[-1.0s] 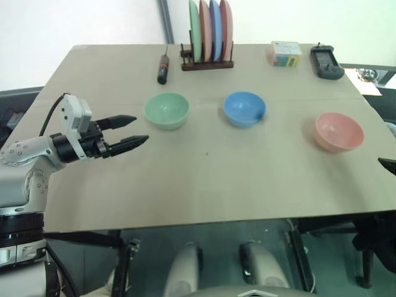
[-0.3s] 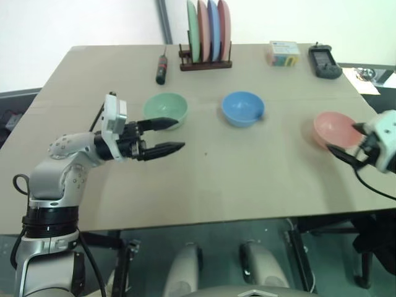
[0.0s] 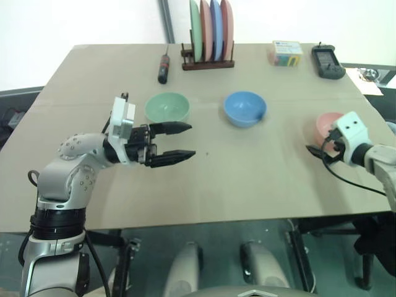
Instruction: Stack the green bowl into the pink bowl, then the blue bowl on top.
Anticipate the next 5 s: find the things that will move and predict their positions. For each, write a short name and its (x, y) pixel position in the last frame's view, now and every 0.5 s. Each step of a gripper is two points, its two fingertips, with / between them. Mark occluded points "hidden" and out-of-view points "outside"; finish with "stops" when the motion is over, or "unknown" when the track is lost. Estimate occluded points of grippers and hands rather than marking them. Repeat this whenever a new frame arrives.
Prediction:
pink bowl: (338, 132) (344, 127) (240, 143) (234, 150) stops
green bowl: (166, 111) (166, 111) (166, 111) (166, 111) (165, 110) (164, 101) (182, 108) (215, 131) (233, 147) stops
left gripper: (192, 127)/(196, 152) (189, 130)/(194, 155) (181, 136)/(186, 160) (160, 121)/(177, 139) (165, 113)/(178, 126) (165, 109)/(172, 116) (184, 113)/(185, 124) (222, 123)/(218, 148) (222, 110)/(225, 142) (157, 130)/(165, 160) (134, 145)/(147, 176)
right gripper: (330, 131)/(306, 146) (324, 134)/(316, 138) (232, 155)/(224, 161) (238, 136)/(223, 158) (248, 113)/(230, 143) (260, 109)/(240, 139) (284, 119)/(260, 149) (314, 142)/(286, 173) (320, 132)/(295, 162) (268, 102)/(261, 130) (250, 118)/(251, 127)

